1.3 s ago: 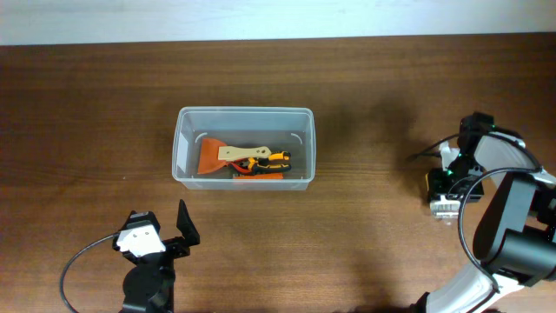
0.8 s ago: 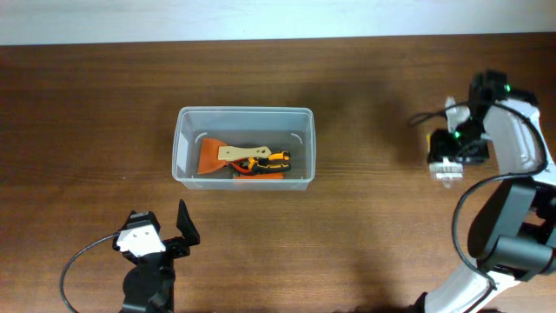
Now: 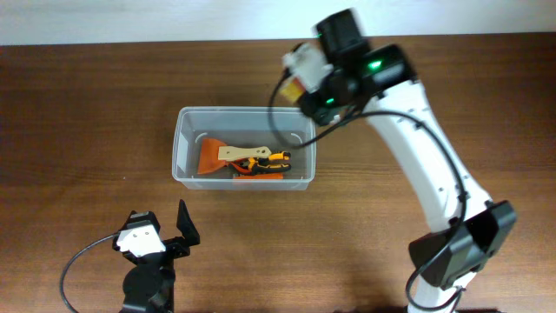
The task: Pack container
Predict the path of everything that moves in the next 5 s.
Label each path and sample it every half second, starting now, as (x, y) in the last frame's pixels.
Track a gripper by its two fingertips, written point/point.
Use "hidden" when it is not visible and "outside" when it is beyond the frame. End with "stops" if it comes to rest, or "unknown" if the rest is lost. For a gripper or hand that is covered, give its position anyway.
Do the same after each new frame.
clear pack of colored screwdrivers: (312, 102) (275, 123) (265, 136) (255, 148) (246, 153) stops
robot's right gripper: (304, 110)/(320, 91) (261, 125)/(269, 102) (256, 151)/(263, 131) (254, 159)/(263, 135) (250, 151)/(268, 119) (333, 80)/(373, 65) (365, 73)/(408, 66) (365, 73)/(408, 66) (376, 57)/(423, 49) (427, 107)/(503, 81) (428, 208)/(492, 196)

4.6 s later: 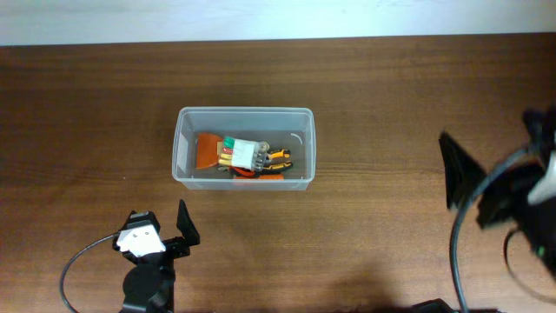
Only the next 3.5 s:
robot's right gripper: (439, 133)/(515, 110) (420, 207)/(479, 199) (397, 199)/(446, 192) (387, 202)/(433, 195) (380, 203)/(424, 194) stops

